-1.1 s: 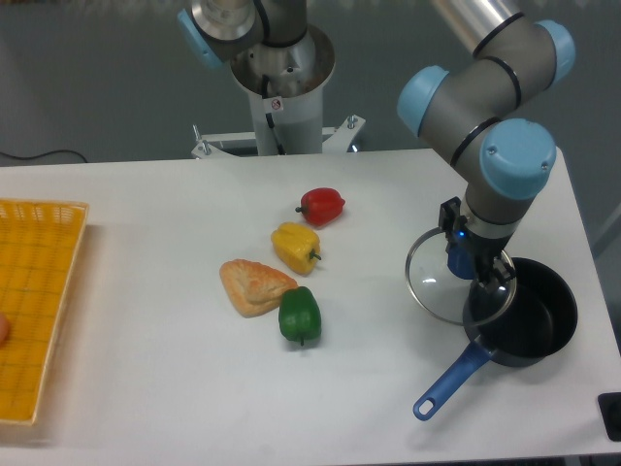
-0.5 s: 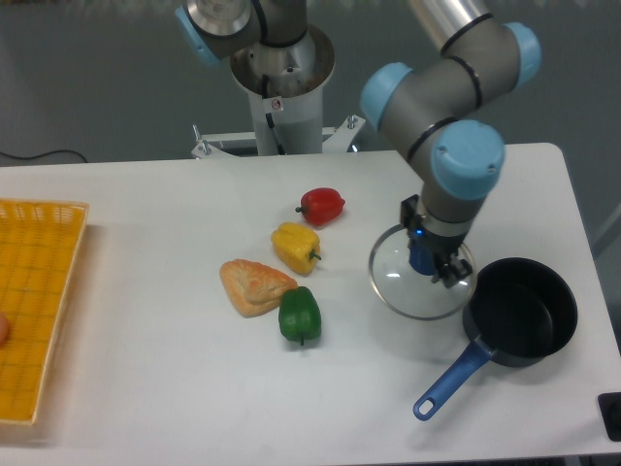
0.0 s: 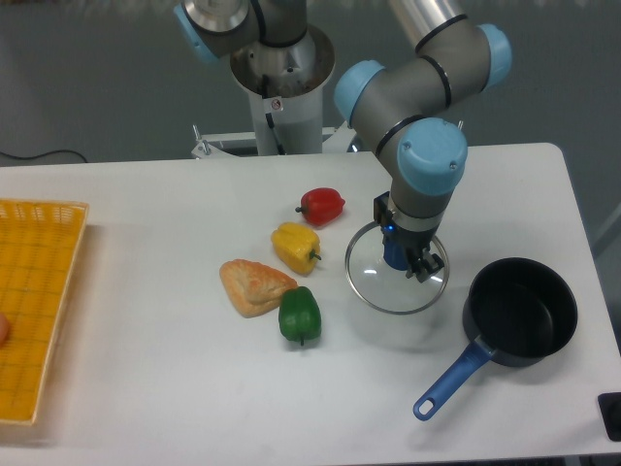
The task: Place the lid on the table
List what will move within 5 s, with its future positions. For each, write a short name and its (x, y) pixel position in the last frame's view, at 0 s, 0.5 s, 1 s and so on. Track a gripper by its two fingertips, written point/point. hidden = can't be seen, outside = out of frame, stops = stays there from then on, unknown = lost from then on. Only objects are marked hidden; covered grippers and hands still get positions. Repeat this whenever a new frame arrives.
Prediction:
glass lid with blue knob: (397, 266) (387, 274) (383, 281) (378, 289) (376, 294) stops
gripper: (407, 270)/(388, 243) (400, 278)/(380, 253) (392, 288)/(373, 263) (388, 294)/(370, 269) (388, 298)/(370, 274) (388, 301)/(370, 276) (386, 301)/(368, 276) (386, 302)/(368, 275) (385, 302)/(367, 276) (386, 303)/(366, 274) (391, 306)/(364, 267)

